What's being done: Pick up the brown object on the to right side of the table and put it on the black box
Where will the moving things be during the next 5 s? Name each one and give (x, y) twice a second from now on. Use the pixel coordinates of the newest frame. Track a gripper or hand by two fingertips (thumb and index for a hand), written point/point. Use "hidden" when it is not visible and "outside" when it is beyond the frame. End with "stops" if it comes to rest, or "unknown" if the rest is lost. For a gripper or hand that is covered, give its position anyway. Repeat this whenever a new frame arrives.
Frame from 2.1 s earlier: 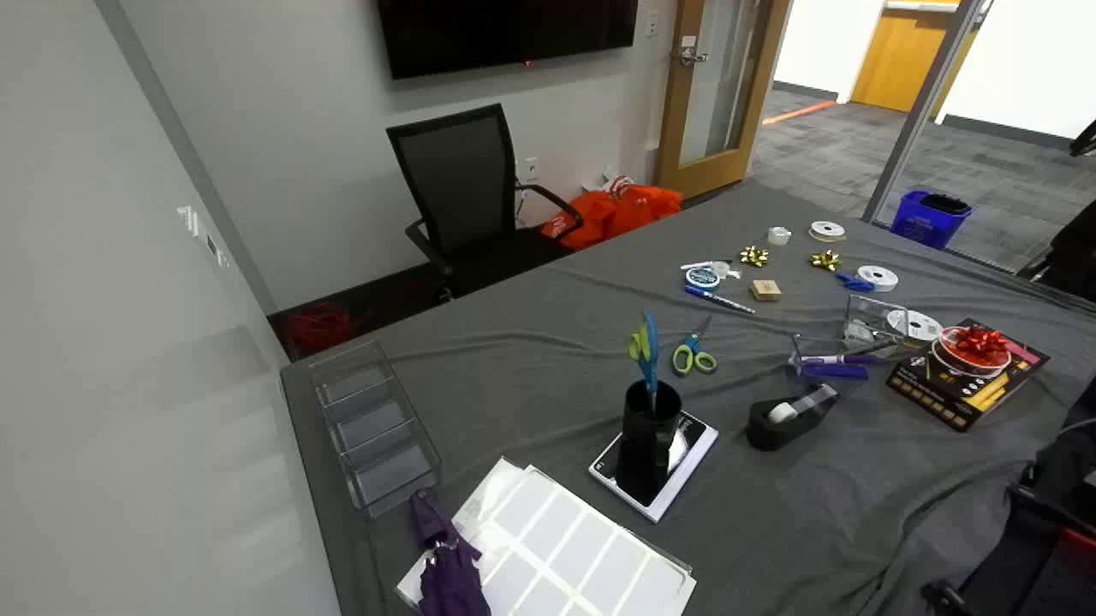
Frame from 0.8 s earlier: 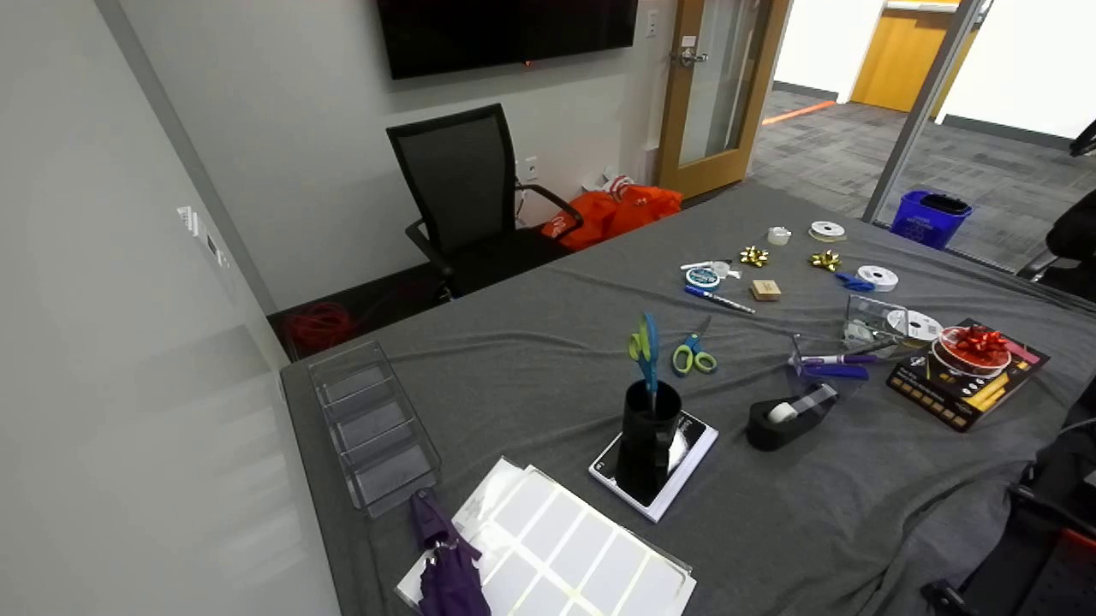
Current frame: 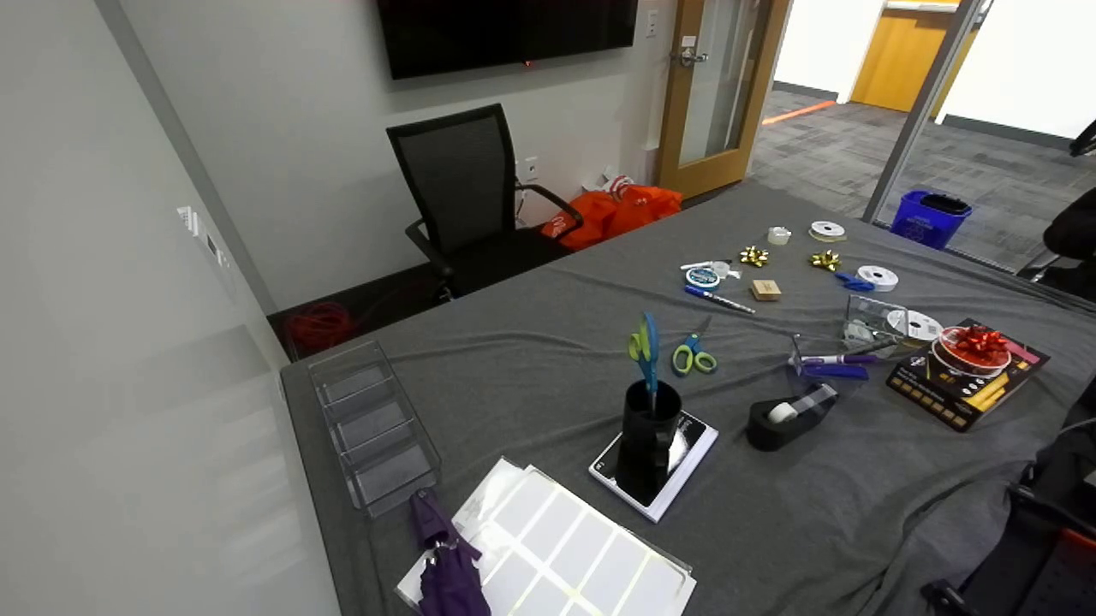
human hand: outside (1070, 236)/(1065, 248) (1062, 234)/(1057, 248) (1077, 187)/(1070, 203) (1069, 195)/(1060, 212) (1035, 212)/(1024, 227) (1002, 228)/(988, 242) (975, 241)/(960, 252) (968, 243)/(954, 253) outside outside
gripper: outside outside/(1080, 251) (1023, 226)/(1008, 244) (987, 218)/(981, 235) (982, 219)/(975, 236) (907, 226)/(882, 234) (864, 242)/(825, 242) (829, 264)/(787, 258) (808, 261)/(768, 259) (802, 269)/(763, 269) (787, 272)/(750, 273)

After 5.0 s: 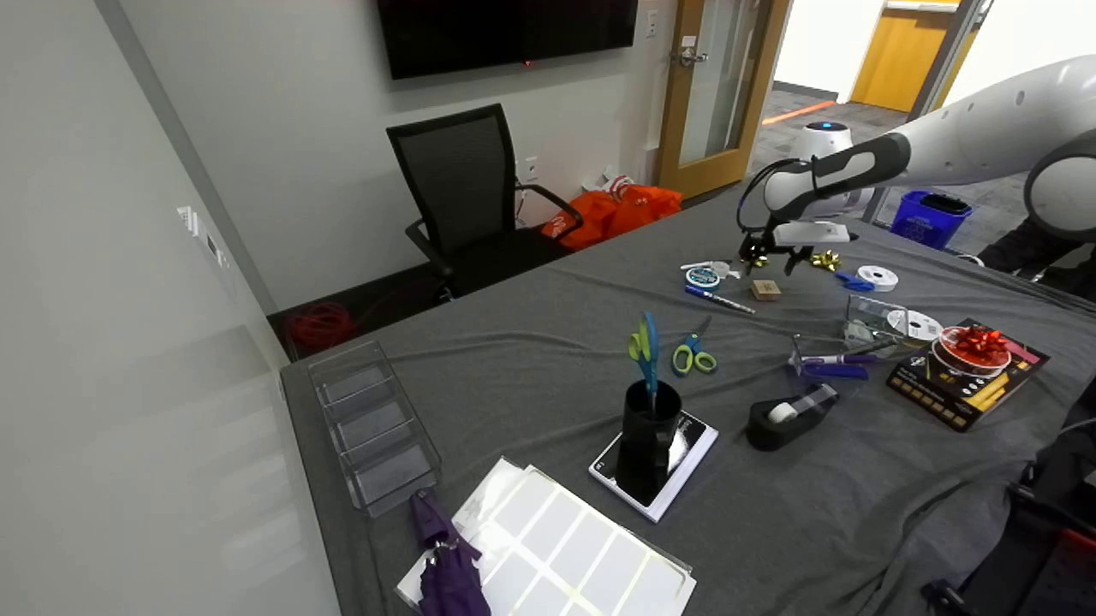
small brown wooden block: (765, 289) (766, 289) (767, 289) (768, 288) (784, 272) (800, 256) (844, 247) (934, 254) (990, 269) (1001, 296) (994, 326)
gripper: (787, 272)/(750, 273) (784, 273)/(748, 275) (785, 278)/(749, 281) (786, 292)/(756, 295) (784, 294)/(763, 296) (791, 265)/(769, 265) (849, 253)/(829, 255) (945, 258)/(934, 263) (1015, 270)/(1008, 278) (1013, 297)/(1003, 308) (1007, 326)/(995, 337)

